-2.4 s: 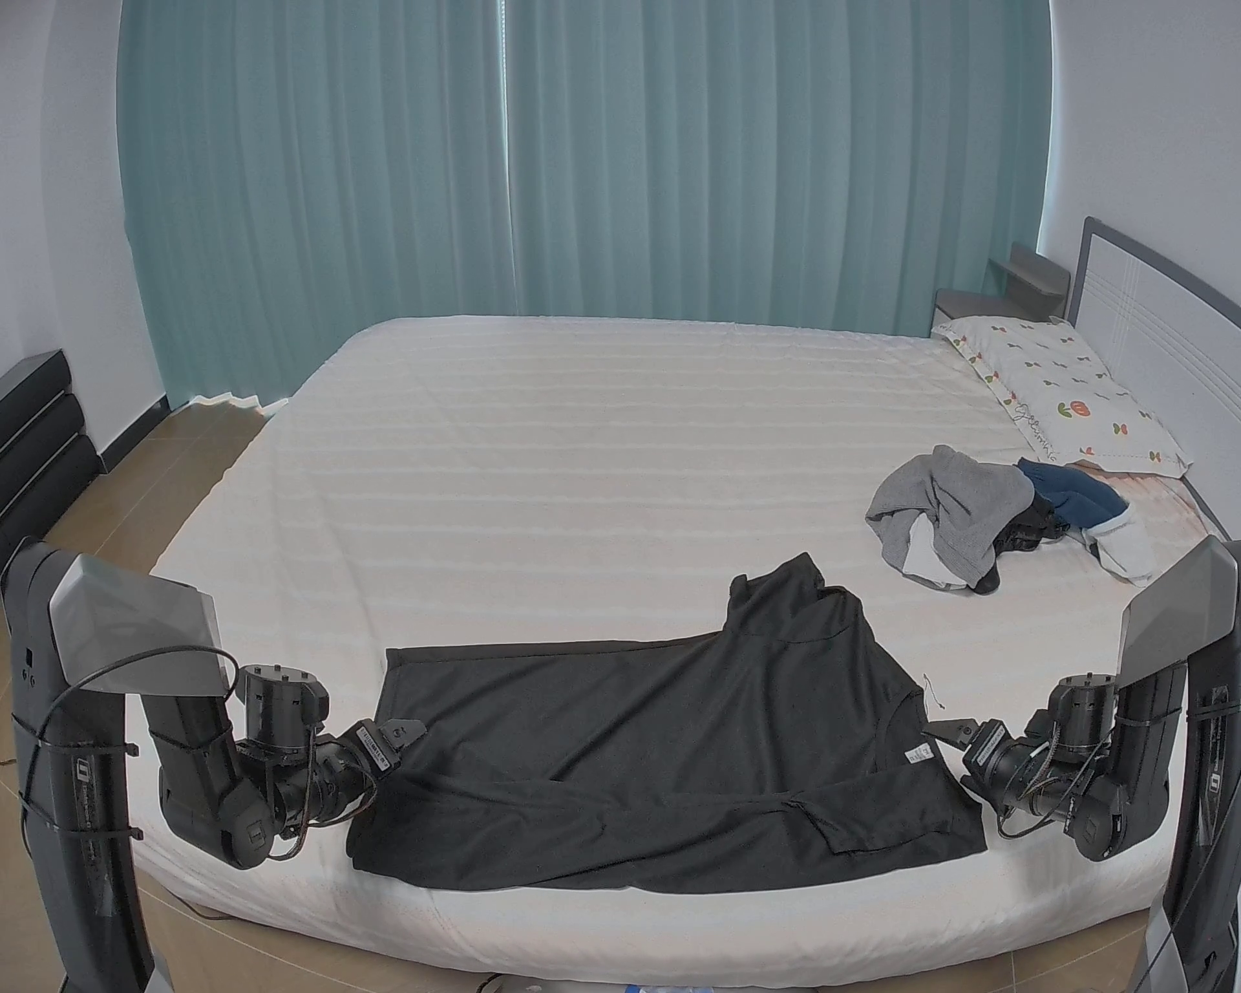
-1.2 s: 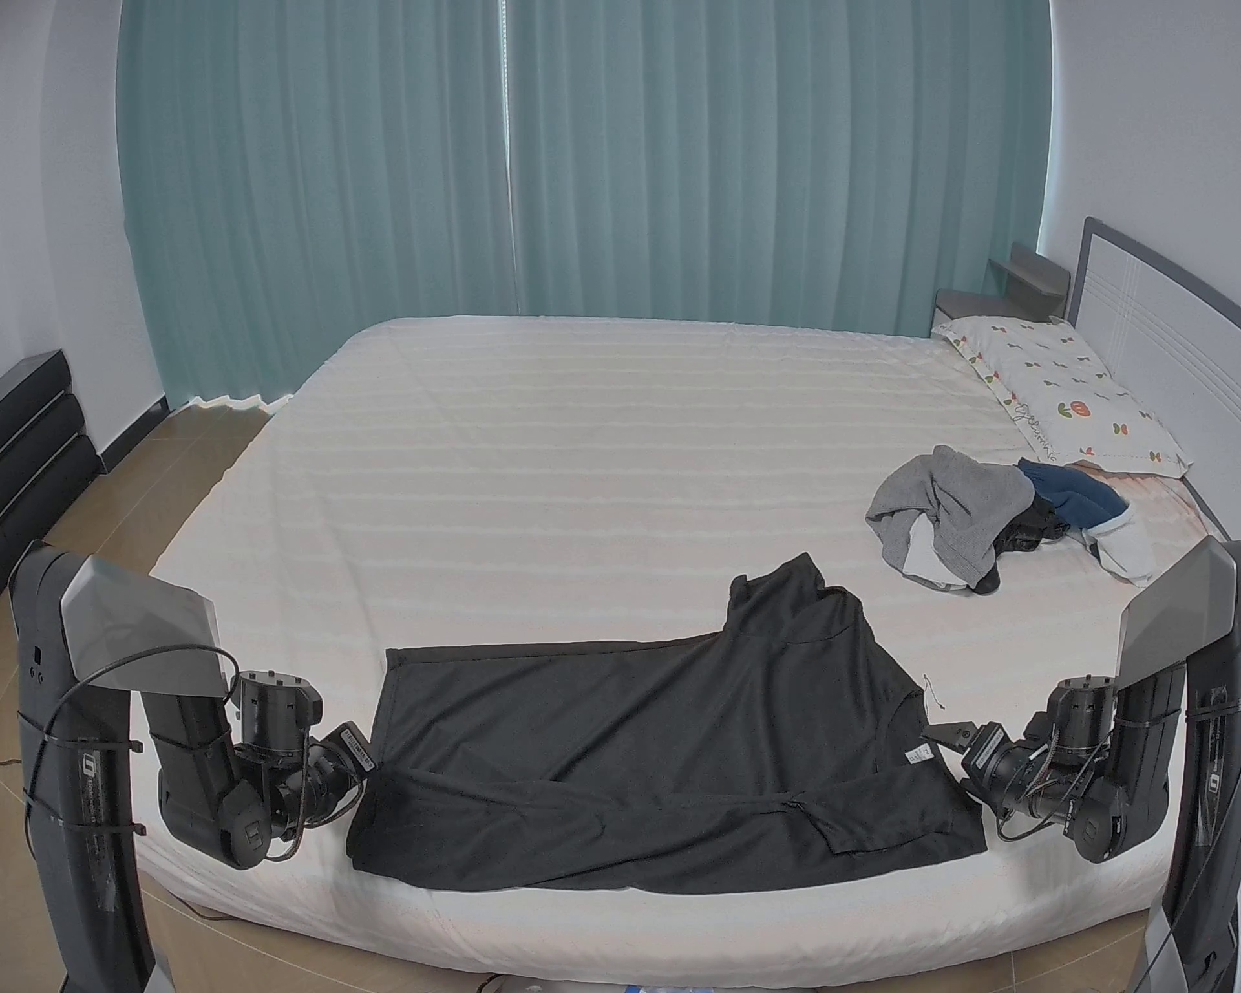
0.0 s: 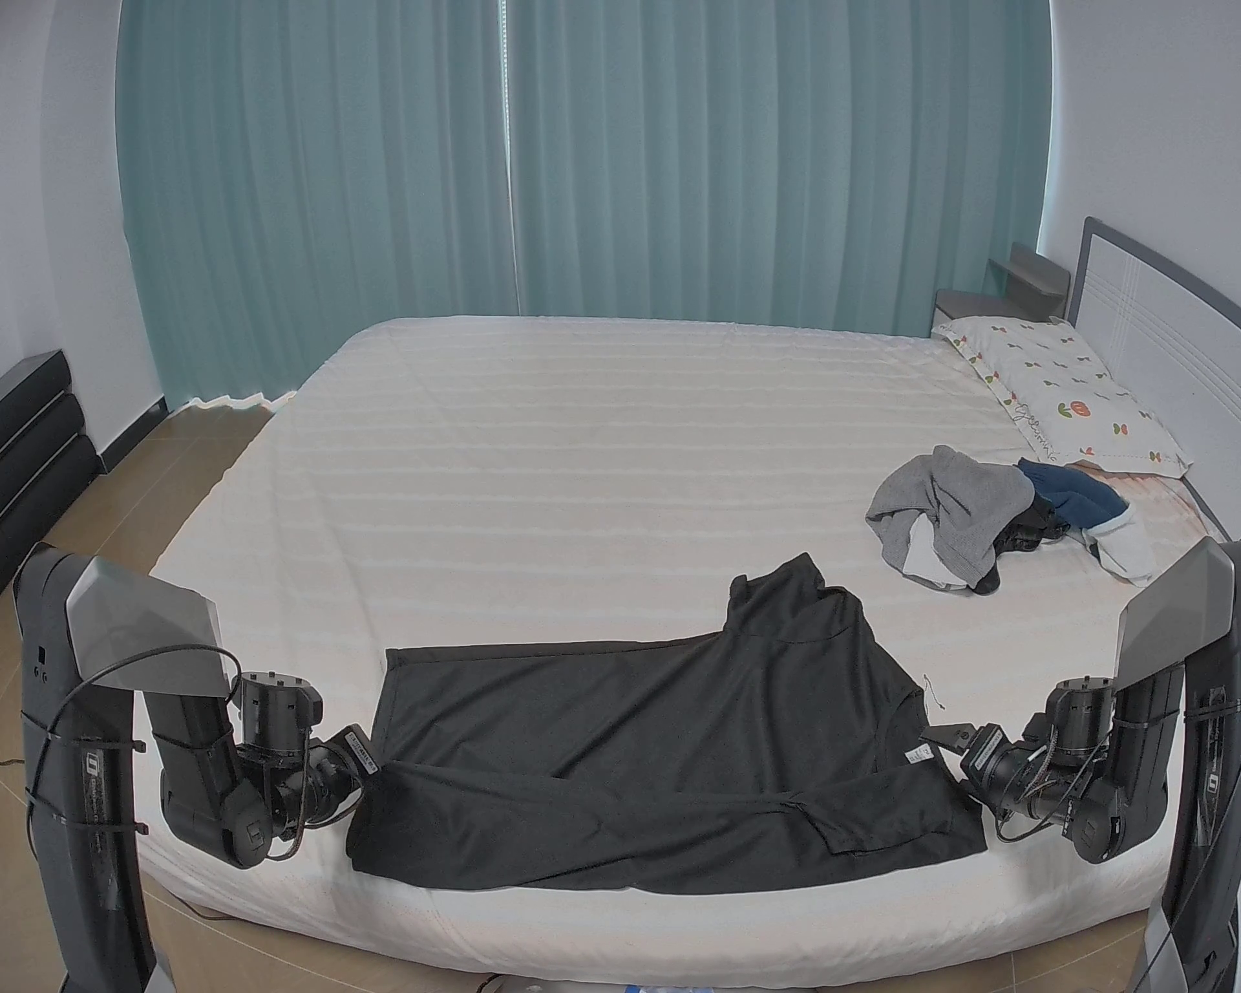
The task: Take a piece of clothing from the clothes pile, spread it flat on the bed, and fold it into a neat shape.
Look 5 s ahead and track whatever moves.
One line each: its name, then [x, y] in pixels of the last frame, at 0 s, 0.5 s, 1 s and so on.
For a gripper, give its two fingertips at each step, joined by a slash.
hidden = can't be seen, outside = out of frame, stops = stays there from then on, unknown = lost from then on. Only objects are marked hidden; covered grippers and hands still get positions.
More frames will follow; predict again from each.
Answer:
robot's left gripper: [367, 757]/[370, 755] [358, 769]/[375, 757] [338, 726]/[393, 677] [362, 635]/[422, 593] [380, 647]/[438, 615] [377, 657]/[436, 624] [388, 657]/[432, 634] [397, 652]/[400, 650] [390, 631]/[393, 628] stops
robot's right gripper: [928, 726]/[964, 775] [928, 727]/[963, 775] [930, 724]/[965, 774] [929, 725]/[964, 775] [929, 726]/[963, 775] [928, 726]/[963, 776] [928, 727]/[963, 776] [927, 720]/[962, 768] [906, 656]/[946, 698] [864, 592]/[917, 617] [832, 579]/[886, 599]

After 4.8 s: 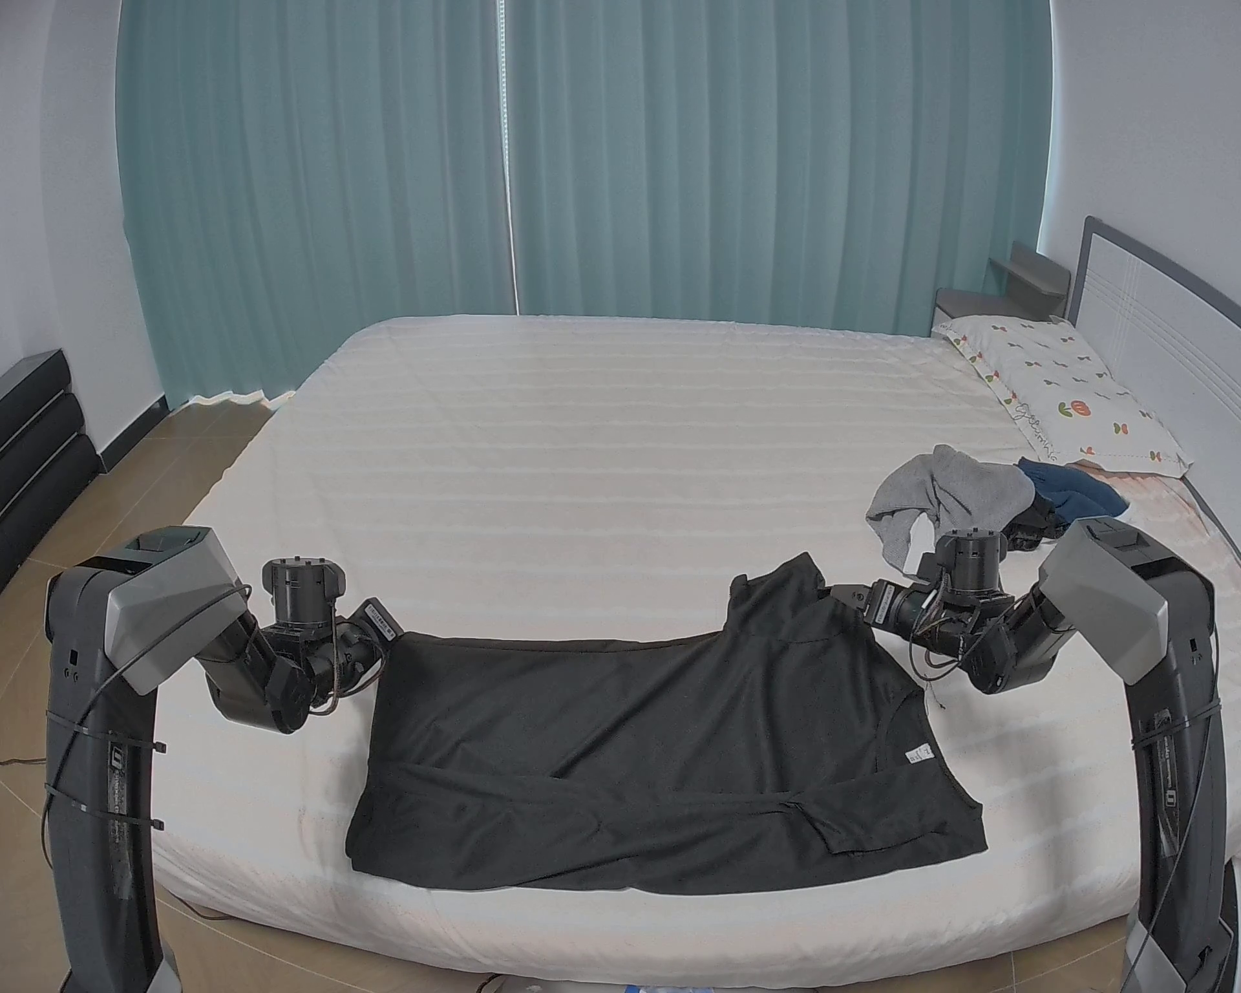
black T-shirt: [677, 751] [677, 751] [676, 749] [672, 745] [668, 742] [667, 740] [665, 739] [665, 741] [667, 758] [670, 775] [670, 783]
robot's left gripper: [388, 634]/[390, 631] [387, 634]/[389, 631] [384, 631]/[387, 629] [370, 614]/[373, 611] [363, 606]/[365, 603] [360, 609]/[363, 606] [355, 600]/[358, 597] [352, 601]/[355, 599] [357, 619]/[359, 616] [360, 662]/[363, 661] [349, 668]/[352, 667]
robot's right gripper: [839, 582]/[894, 602] [830, 583]/[883, 602] [860, 596]/[863, 597] [883, 570]/[886, 572] [893, 568]/[896, 570] [904, 580]/[906, 581] [897, 572]/[900, 573] [895, 580]/[897, 582] [904, 613]/[906, 615] [919, 662]/[921, 663] [935, 690]/[937, 690]

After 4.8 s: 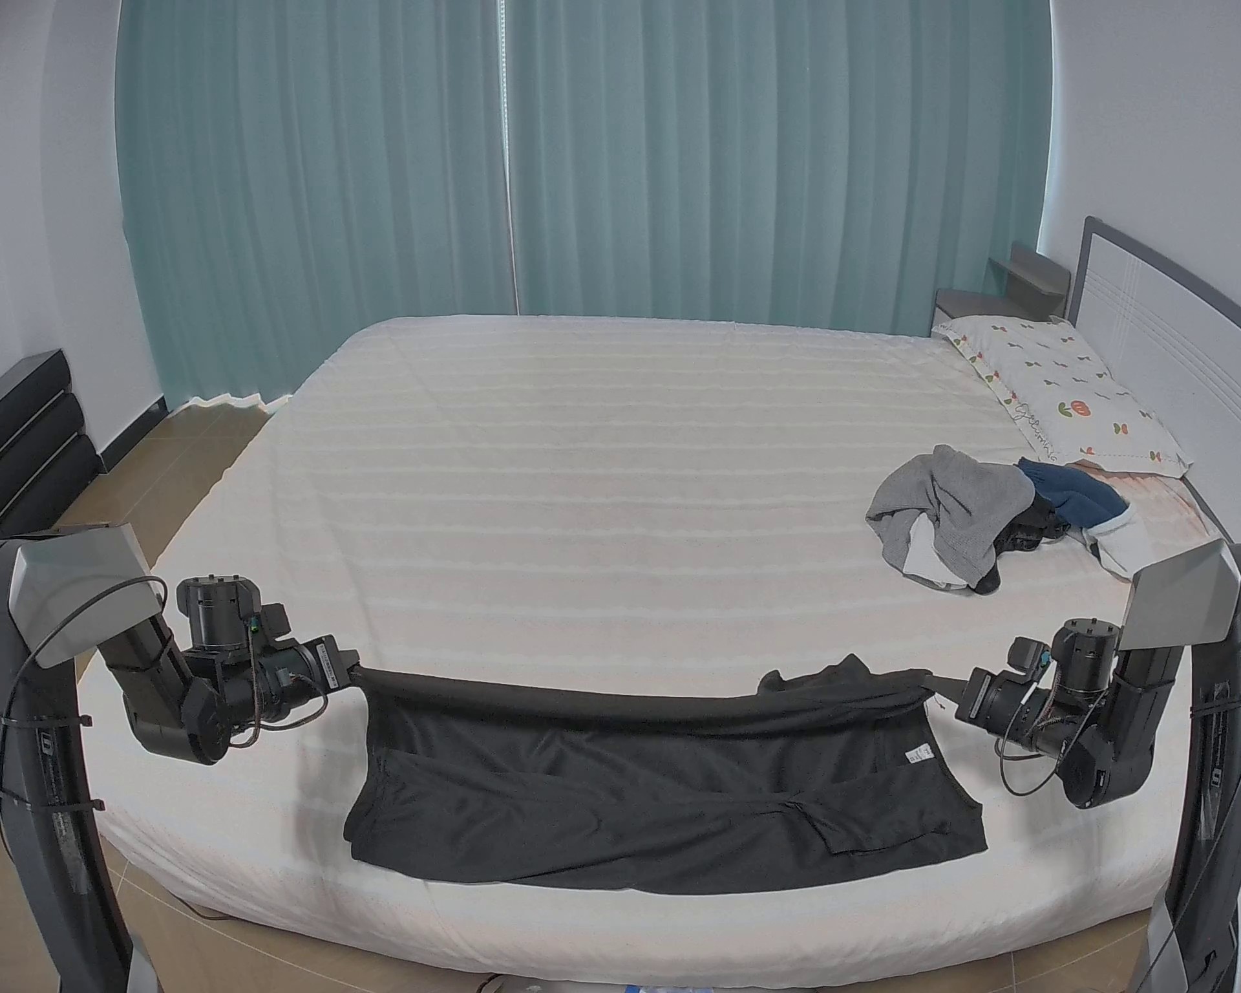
robot's left gripper: [351, 657]/[355, 656] [356, 700]/[359, 700] [353, 735]/[357, 736] [355, 764]/[363, 766] [331, 751]/[392, 770] [355, 718]/[416, 692] [379, 715]/[416, 699] [381, 699]/[385, 697] stops
robot's right gripper: [931, 672]/[933, 673] [940, 715]/[943, 716] [944, 754]/[947, 754] [944, 772]/[951, 772] [924, 752]/[972, 758] [930, 709]/[968, 737] [925, 690]/[959, 724] [921, 684]/[955, 719] [905, 673]/[944, 707] [901, 656]/[938, 697] [902, 670]/[940, 709]

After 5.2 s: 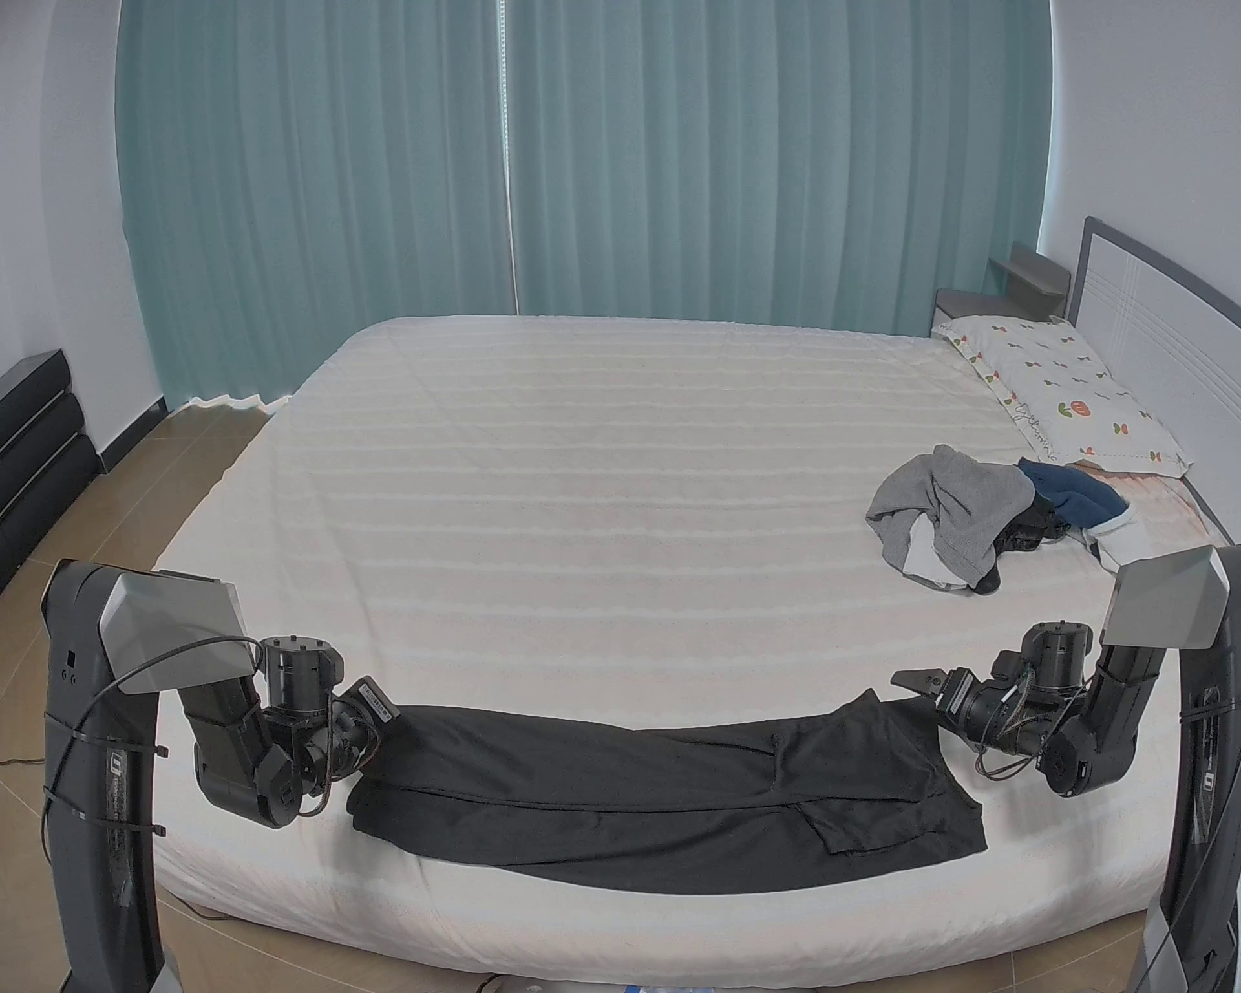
robot's left gripper: [376, 706]/[379, 704] [375, 706]/[378, 703] [376, 706]/[379, 704] [352, 727]/[405, 684] [351, 726]/[405, 680] [351, 726]/[405, 680] [350, 725]/[404, 679] [337, 721]/[391, 674] [329, 749]/[391, 708] [347, 767]/[414, 729] [365, 741]/[369, 739]
robot's right gripper: [897, 670]/[935, 709] [925, 690]/[927, 692] [931, 680]/[933, 682] [913, 652]/[950, 685] [890, 678]/[928, 705] [878, 713]/[918, 731] [922, 732]/[925, 733] [934, 759]/[937, 759] [929, 773]/[944, 773] [922, 742]/[965, 752] [926, 734]/[970, 745]

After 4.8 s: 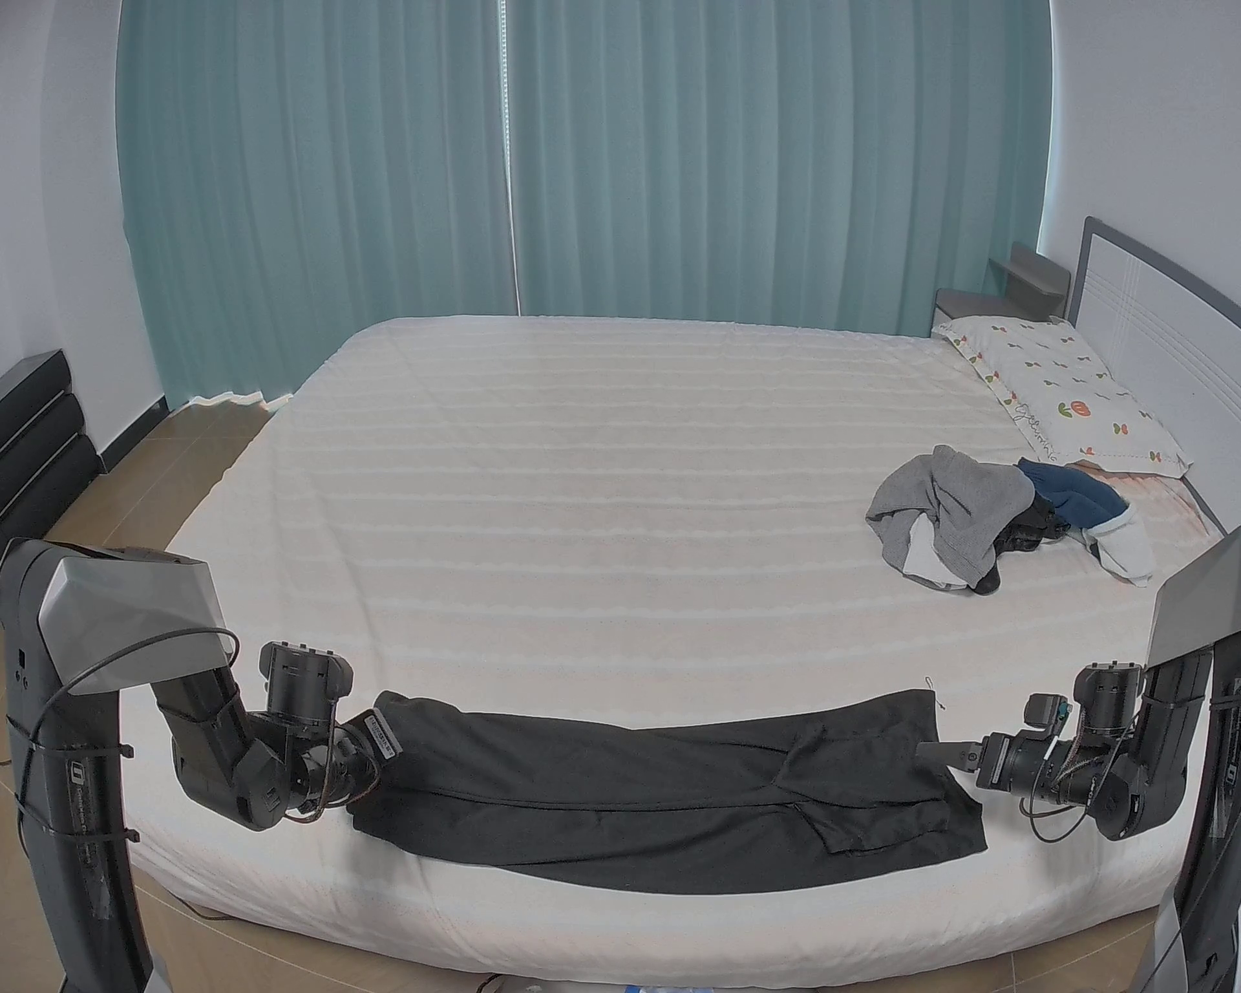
black T-shirt: [677, 793] [675, 793] [673, 791] [673, 791] [673, 791] [673, 791] [673, 791] [668, 769] [667, 771] [670, 782] [673, 791]
robot's left gripper: [365, 753]/[387, 741] [362, 727]/[365, 725] [362, 699]/[366, 696] [363, 692]/[366, 689] [364, 692]/[367, 689] [363, 693]/[367, 690] [363, 693]/[366, 690] [362, 649]/[365, 645] [359, 656]/[361, 652] [352, 728]/[356, 726] [360, 756]/[371, 752]
robot's right gripper: [924, 739]/[966, 749] [934, 711]/[976, 729] [893, 696]/[939, 742] [861, 738]/[913, 793] [858, 745]/[910, 800] [856, 750]/[896, 793] [877, 770]/[880, 773] [880, 654]/[882, 657] [890, 651]/[893, 654] [890, 728]/[893, 730] [887, 759]/[890, 761]

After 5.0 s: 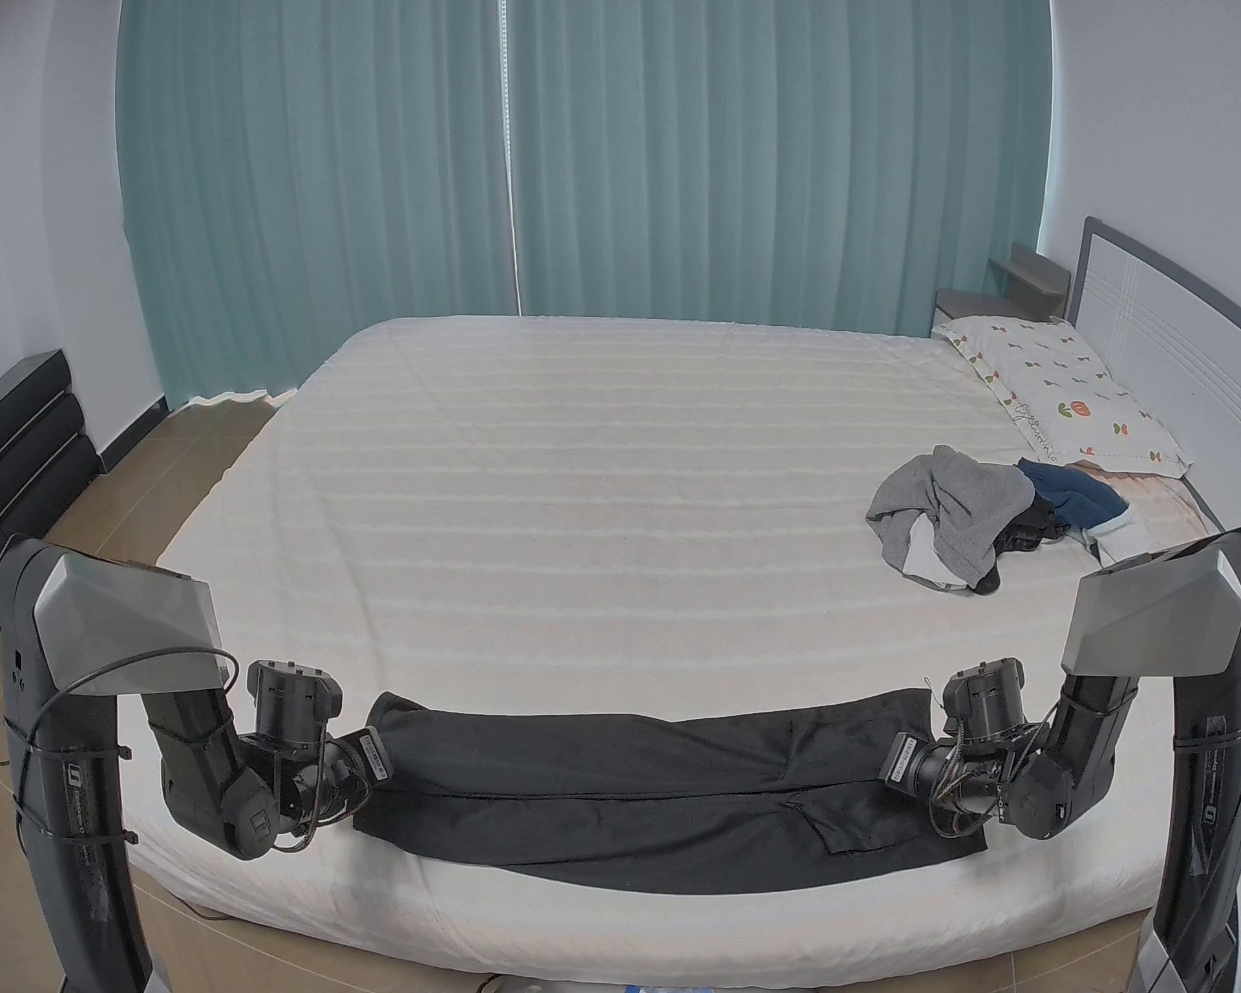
black T-shirt: [673, 791] [673, 791] [673, 791] [673, 791] [673, 791] [673, 791] [673, 791] [673, 789] [675, 785] [676, 770] [676, 756]
robot's left gripper: [360, 756]/[371, 752] [328, 757]/[402, 727] [346, 709]/[407, 660] [373, 705]/[386, 694] [358, 698]/[361, 696] [359, 700]/[362, 697] [359, 700]/[362, 697] [359, 701]/[362, 698] [357, 705]/[364, 698] [332, 718]/[384, 666] [327, 775]/[380, 718]
robot's right gripper: [887, 759]/[890, 761] [873, 703]/[935, 738] [895, 652]/[938, 707] [897, 662]/[937, 716] [899, 667]/[937, 720] [898, 662]/[938, 713] [903, 671]/[929, 701] [930, 672]/[932, 674] [929, 668]/[935, 674] [923, 632]/[959, 686] [932, 660]/[967, 717]

